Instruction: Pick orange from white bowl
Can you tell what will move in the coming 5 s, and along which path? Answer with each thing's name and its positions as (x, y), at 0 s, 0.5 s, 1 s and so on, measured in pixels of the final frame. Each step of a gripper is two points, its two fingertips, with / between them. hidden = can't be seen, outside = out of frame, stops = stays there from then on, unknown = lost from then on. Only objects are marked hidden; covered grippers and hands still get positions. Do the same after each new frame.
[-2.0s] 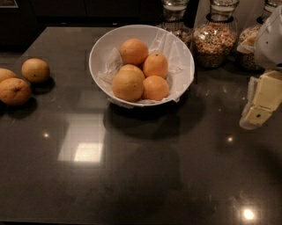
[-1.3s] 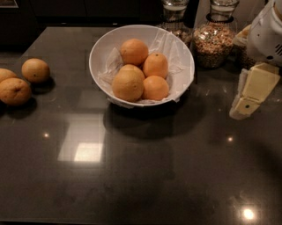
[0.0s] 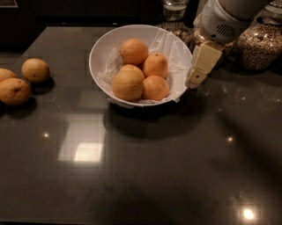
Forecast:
robot gripper with yellow fingers: (191, 85)/(195, 24) (171, 73)/(184, 20) (156, 63)/(175, 14) (151, 61)/(171, 13) (145, 62)/(166, 16) (133, 61)/(157, 19) (124, 61)/(146, 25) (123, 60)/(145, 26) (119, 58)/(143, 28) (118, 57)/(141, 29) (117, 56)/(139, 31)

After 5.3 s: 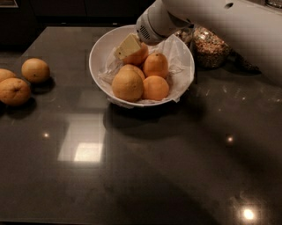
orange: (134, 52) (134, 52) (134, 52) (134, 52) (133, 52) (133, 52) (133, 52) (134, 51) (136, 47) (141, 37) (148, 33)
robot gripper with yellow fingers: (117, 56)/(138, 32) (117, 58)/(138, 34) (118, 59)/(137, 36) (119, 61)/(136, 40) (122, 61)/(133, 45) (122, 61)/(133, 45) (122, 61)/(133, 45) (122, 60)/(134, 44) (123, 55)/(135, 40) (130, 46)/(140, 30) (137, 43)/(145, 25)

